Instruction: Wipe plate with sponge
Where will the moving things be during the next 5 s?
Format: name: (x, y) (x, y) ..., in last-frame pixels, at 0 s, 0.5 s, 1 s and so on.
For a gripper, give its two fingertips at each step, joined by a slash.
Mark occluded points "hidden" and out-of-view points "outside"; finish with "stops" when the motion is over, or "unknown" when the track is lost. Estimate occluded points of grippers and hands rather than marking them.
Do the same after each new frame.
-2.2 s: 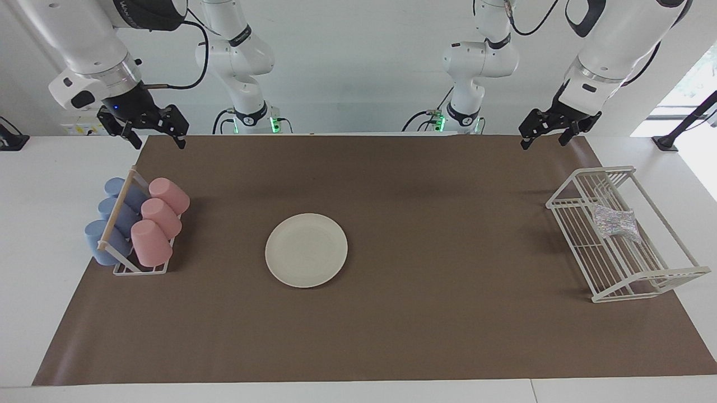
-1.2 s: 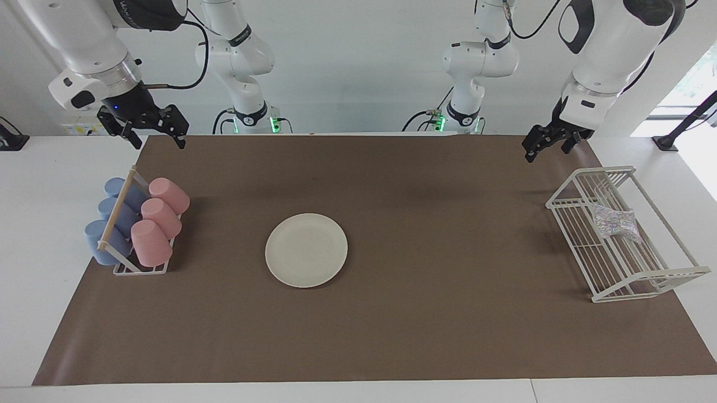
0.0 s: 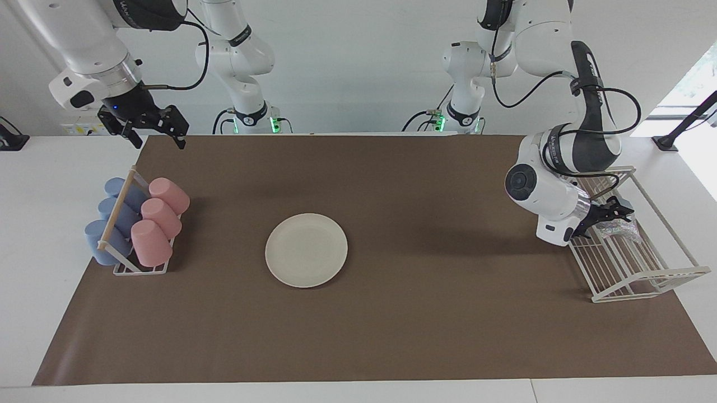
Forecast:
silver mesh sponge: (615, 223) (616, 223) (622, 226) (622, 222) hidden (497, 162) (440, 157) (393, 143) (376, 139) stops
robot's left gripper: (591, 234)/(628, 218) (606, 234)/(630, 223) (617, 231)/(618, 230) (617, 227)/(619, 226) (565, 192)/(567, 191) (517, 162)/(518, 162) (455, 163)/(456, 163) (404, 147)/(404, 148) (387, 145)/(387, 145) stops
robot's right gripper: (141, 146)/(181, 147) (144, 144)/(183, 146) (153, 142)/(190, 148) (180, 138)/(208, 149) (202, 125)/(222, 143) (209, 119)/(228, 137) (232, 117)/(241, 141) (300, 115)/(304, 140) (344, 115)/(347, 138) (363, 117)/(368, 140) (367, 118)/(372, 140)

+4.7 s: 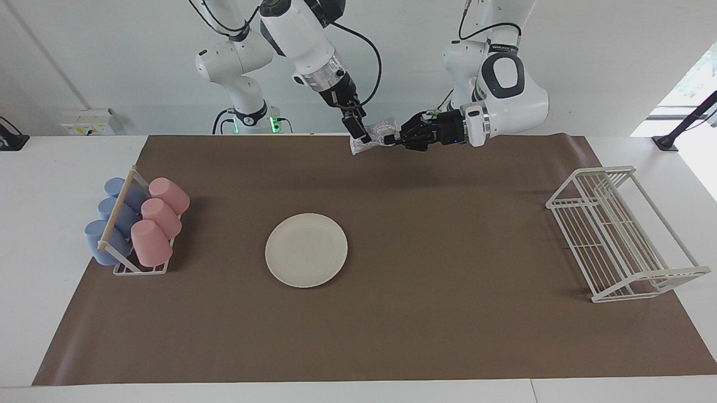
silver mesh sponge: (373, 137) (376, 136) (379, 136) (379, 137) (379, 138) (355, 152) (321, 209) (315, 225) (310, 232) (295, 240) (312, 236)
robot's left gripper: (386, 141)/(387, 142) (387, 140)/(387, 141) (386, 138)/(386, 139) (387, 138)/(387, 139) (390, 127)/(394, 143) (393, 125)/(398, 144) (398, 133)/(408, 151) (426, 156)/(446, 167) (462, 171)/(489, 177) (473, 175)/(501, 179) (473, 175)/(501, 180)
robot's right gripper: (363, 118)/(368, 141) (370, 124)/(373, 139) (372, 133)/(372, 133) (372, 132)/(372, 133) (372, 132)/(372, 133) (347, 150)/(348, 151) (309, 213)/(309, 213) (307, 224)/(307, 224) (307, 236)/(307, 237) (285, 246)/(285, 246) (311, 239)/(311, 240)

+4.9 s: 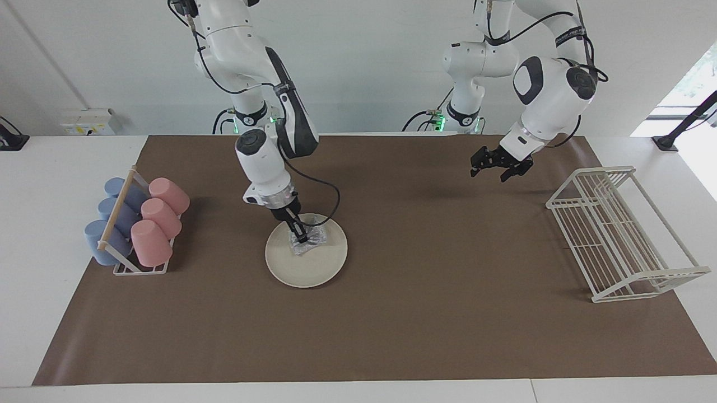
silver mesh sponge: (309, 236) (320, 235) (295, 245) (329, 238) (330, 243) (354, 216) (384, 190) (400, 179) stops
robot's left gripper: (473, 175)/(501, 180) (473, 175)/(501, 180) (461, 174)/(486, 178) (447, 169)/(464, 175) (445, 167)/(459, 174) (442, 163)/(451, 171) (425, 149)/(431, 161) (412, 152)/(421, 169) (405, 157)/(415, 173) (406, 167)/(407, 168) (406, 167)/(407, 168)
robot's right gripper: (302, 242)/(302, 242) (315, 241)/(315, 241) (291, 250)/(291, 250) (326, 242)/(326, 243) (325, 245)/(325, 245) (338, 222)/(338, 223) (383, 186)/(384, 186) (393, 178)/(394, 178) stops

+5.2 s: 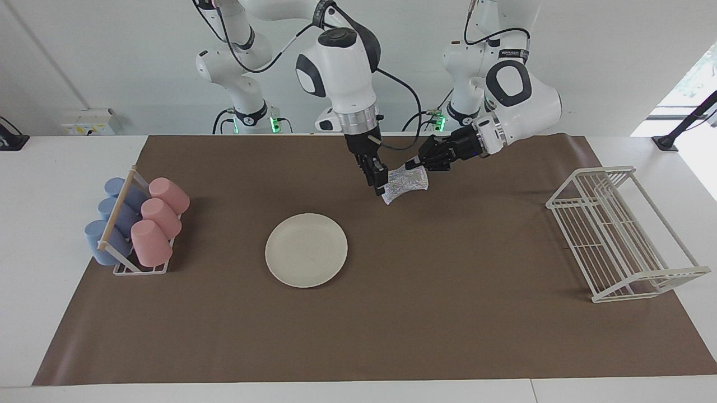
silver mesh sponge: (404, 184) (407, 186) (440, 189) (482, 189) (534, 182) (587, 184) (620, 203) (620, 218) (613, 222) stops
robot's left gripper: (407, 168)/(408, 169) (412, 170)/(413, 172) (440, 175)/(442, 175) (480, 172)/(482, 172) (528, 165)/(531, 165) (579, 166)/(582, 165) (605, 189)/(608, 188) (609, 205)/(611, 204) (602, 210)/(604, 209) (586, 218)/(613, 204) (579, 216)/(612, 199)
robot's right gripper: (372, 186)/(380, 195) (272, 194)/(300, 209) (202, 174)/(239, 180) (158, 143)/(199, 145) (154, 145)/(194, 147) (148, 156)/(188, 157) (146, 158)/(186, 160) (141, 158)/(182, 159) stops

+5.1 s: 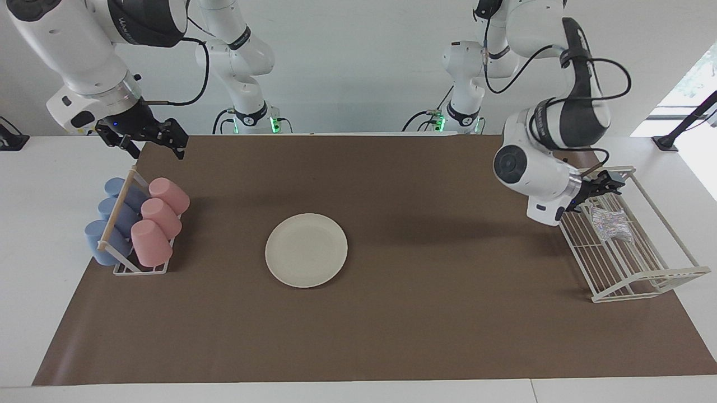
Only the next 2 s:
robot's left gripper: (581, 209)/(617, 191) (575, 176)/(613, 161) (543, 153)/(577, 146) (525, 152)/(559, 148) (525, 153)/(560, 149)

